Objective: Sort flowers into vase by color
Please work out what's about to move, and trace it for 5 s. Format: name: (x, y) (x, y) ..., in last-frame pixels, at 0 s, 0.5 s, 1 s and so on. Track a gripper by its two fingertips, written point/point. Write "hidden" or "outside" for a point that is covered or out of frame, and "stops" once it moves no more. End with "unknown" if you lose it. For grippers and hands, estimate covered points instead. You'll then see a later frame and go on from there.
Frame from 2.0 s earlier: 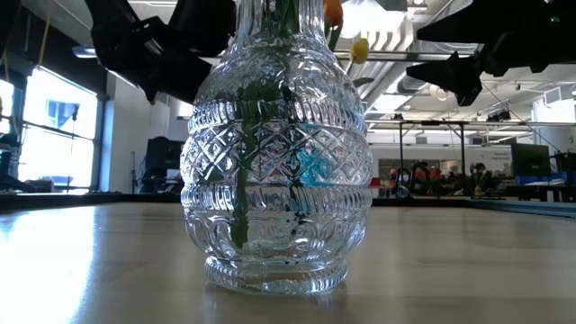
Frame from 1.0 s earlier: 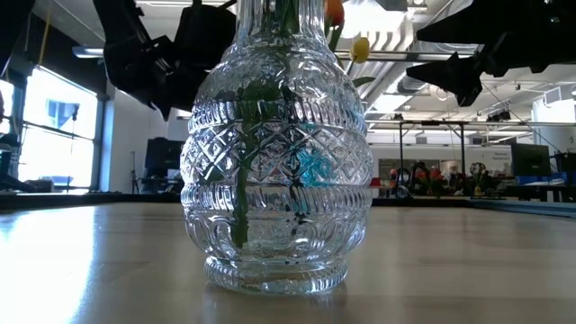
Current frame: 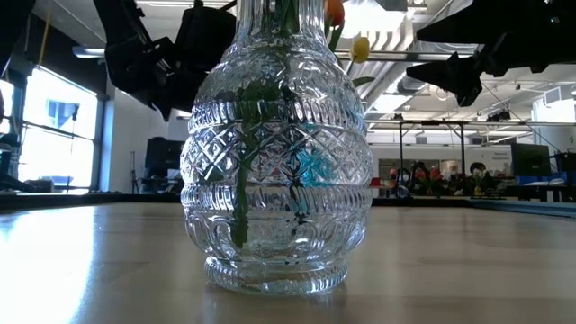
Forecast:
blue glass vase with flowers: (304, 168) (266, 165) (202, 167) (180, 175) stops
clear glass vase with flowers: (276, 151) (276, 151) (276, 151) (276, 151) (276, 151) (276, 151) (276, 151) (276, 151) (276, 151) (263, 153) (258, 153)
robot's left gripper: (310, 137)/(324, 134) (277, 130)/(289, 132) (188, 141)/(201, 142) (176, 151)/(190, 151) (175, 151)/(193, 155) (168, 141)/(184, 143) (140, 135)/(156, 139) (135, 128)/(140, 119) (141, 132)/(146, 109) (189, 136)/(203, 106) (197, 134)/(215, 105)
robot's right gripper: (417, 37)/(407, 71) (417, 43)/(408, 76) (415, 46)/(408, 79) (413, 44)/(407, 77) (413, 47)/(408, 80) (413, 47)/(408, 81) (430, 37)/(412, 75) (438, 64)/(398, 98) (398, 10)/(335, 67) outside/(247, 59) outside/(235, 52)

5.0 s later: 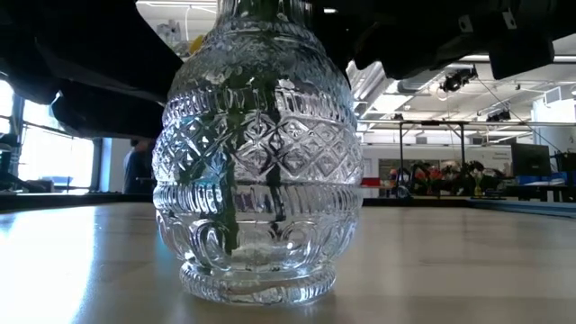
clear glass vase with flowers: (258, 153) (330, 140) (400, 148) (430, 170) (436, 175) (431, 178) stops
robot's left gripper: (197, 134)/(215, 105) (196, 135)/(212, 107) (198, 135)/(214, 108) (207, 138)/(228, 114) stops
robot's right gripper: outside/(235, 52) (306, 47)/(294, 67) (401, 110)/(406, 112) (426, 149)/(434, 150) (425, 151)/(434, 153) (419, 158)/(429, 159) (416, 165)/(431, 165) (415, 162)/(431, 163) (423, 157)/(439, 159) (442, 171)/(459, 175) (445, 142)/(445, 147)

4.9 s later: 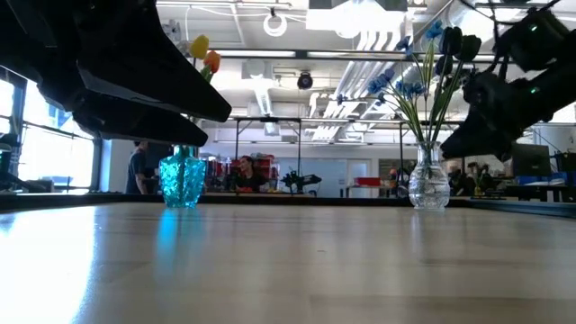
robot's left gripper: (208, 137)/(228, 115) (205, 140)/(226, 115) (216, 143)/(232, 126) (199, 82)/(195, 67) (161, 61)/(161, 61) (138, 66)/(138, 66) (155, 96)/(155, 96) stops
robot's right gripper: (441, 151)/(444, 158) (518, 31)/(516, 32) (489, 41)/(489, 41) (454, 78)/(454, 78) (453, 83)/(453, 83) stops

